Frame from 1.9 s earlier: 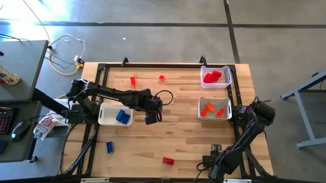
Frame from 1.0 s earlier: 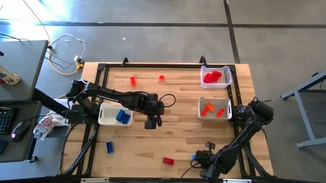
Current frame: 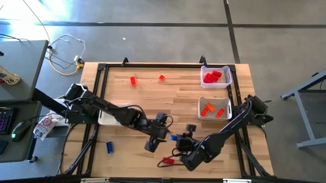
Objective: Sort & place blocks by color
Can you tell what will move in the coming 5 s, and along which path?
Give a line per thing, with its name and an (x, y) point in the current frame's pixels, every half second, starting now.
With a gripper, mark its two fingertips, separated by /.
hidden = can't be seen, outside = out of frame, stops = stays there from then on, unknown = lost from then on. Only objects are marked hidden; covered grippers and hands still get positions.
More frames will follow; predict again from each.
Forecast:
robot's left gripper: (170, 133)/(167, 141) (172, 132)/(170, 140) (171, 132)/(170, 136) (166, 130)/(165, 132) (151, 124)/(150, 127) (132, 112)/(132, 115) (124, 110)/(124, 113) (121, 113)/(121, 116) (126, 116)/(127, 119) (126, 118)/(127, 125) (125, 119)/(127, 126)
robot's right gripper: (177, 139)/(177, 136) (173, 135)/(173, 133) (170, 134)/(171, 132) (169, 133)/(170, 129) (169, 134)/(170, 130) (169, 138)/(170, 134) (164, 143)/(165, 138) (166, 150)/(166, 145) (168, 155)/(168, 147) (169, 161)/(169, 152) (169, 164)/(169, 155)

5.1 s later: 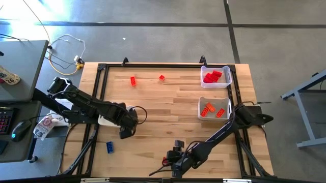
red block: (168, 161) (168, 161) (168, 161) (168, 161) (165, 145) (162, 129) (163, 117) (168, 108) (175, 97) (184, 85) hidden
robot's left gripper: (126, 119)/(128, 126) (130, 120)/(131, 127) (130, 120)/(131, 127) (131, 119)/(132, 126) (133, 116)/(134, 123) (141, 115)/(142, 121) (152, 113)/(154, 117) (152, 114)/(154, 118) (153, 104)/(155, 109) (151, 91)/(153, 97) (145, 87)/(148, 94)
robot's right gripper: (169, 163)/(170, 155) (169, 166)/(170, 158) (170, 166)/(171, 159) (170, 163)/(170, 159) (168, 148)/(168, 144) (164, 132)/(164, 128) (162, 120)/(162, 116) (163, 116)/(162, 113) (178, 99)/(179, 95) (191, 82)/(193, 79) (206, 74)/(208, 71)

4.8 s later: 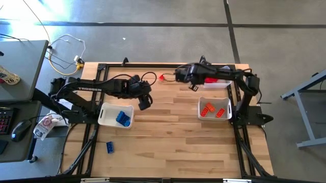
robot's left gripper: (146, 89)/(149, 95) (144, 83)/(147, 89) (139, 71)/(144, 76) (136, 69)/(141, 72) (133, 76)/(138, 78) (128, 80)/(134, 80) (129, 82)/(135, 82) (129, 82)/(135, 81) (131, 85)/(137, 85) (130, 84)/(136, 84) (130, 82)/(135, 83)
robot's right gripper: (200, 76)/(202, 72) (210, 74)/(212, 71) (213, 74)/(216, 71) (211, 75)/(214, 72) (208, 74)/(211, 72) (205, 75)/(208, 72) (203, 76)/(205, 73) (207, 77)/(209, 74) (208, 77)/(210, 74) (212, 74)/(215, 68) (211, 75)/(214, 69)

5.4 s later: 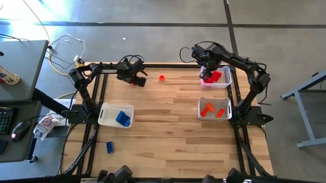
orange block: (133, 81) hidden hidden (156, 108) (161, 118) (166, 123) (168, 122) (171, 121) (185, 117) (203, 114) hidden
robot's left gripper: (132, 82)/(135, 83) (141, 86)/(143, 87) (149, 96)/(150, 97) (156, 110)/(155, 111) (160, 121)/(158, 122) (166, 125)/(163, 127) (170, 122)/(167, 124) (172, 120)/(169, 123) (173, 116)/(170, 121) (171, 113)/(169, 117) (170, 107)/(170, 111)
robot's right gripper: (210, 74)/(214, 68) (204, 77)/(208, 71) (189, 92)/(190, 85) (178, 106)/(176, 98) (172, 120)/(168, 112) (171, 128)/(166, 120) (169, 127)/(167, 122) (170, 124)/(169, 122) (182, 117)/(182, 114) (200, 104)/(201, 102) (212, 106)/(213, 104)

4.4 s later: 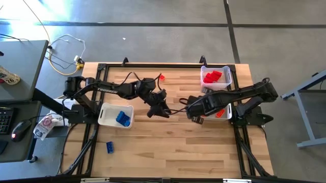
orange block: (203, 114) hidden hidden hidden (205, 109) (206, 108) hidden hidden hidden hidden hidden
robot's left gripper: (171, 113)/(169, 118) (170, 108)/(170, 113) (166, 104)/(168, 109) (161, 109)/(163, 115) (152, 119)/(152, 127) (142, 128)/(142, 136) (132, 132)/(132, 140) (122, 139)/(124, 146) (111, 143)/(117, 148) (108, 145)/(115, 147) (107, 146)/(114, 148)
robot's right gripper: (196, 106)/(197, 104) (209, 105)/(210, 103) (213, 109)/(214, 107) (209, 109)/(211, 108) (208, 108)/(210, 107) (206, 108)/(211, 106) (203, 107)/(207, 104) (197, 108)/(201, 104) stops

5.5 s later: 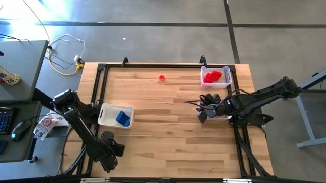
robot's left gripper: (107, 146)/(114, 147) (108, 146)/(115, 147) (107, 147)/(113, 148) (111, 147)/(115, 149) (121, 143)/(124, 145) (124, 121)/(127, 123) (115, 110)/(118, 112) (112, 111)/(115, 112) (108, 111)/(112, 112) stops
robot's right gripper: (196, 109)/(200, 105) (196, 110)/(199, 105) (195, 110)/(199, 106) (194, 111)/(197, 106) (188, 111)/(191, 106) (185, 105)/(187, 99) (184, 97)/(187, 91) (182, 85)/(185, 79) (176, 73)/(178, 67) (165, 72)/(167, 67) (159, 74)/(162, 68)

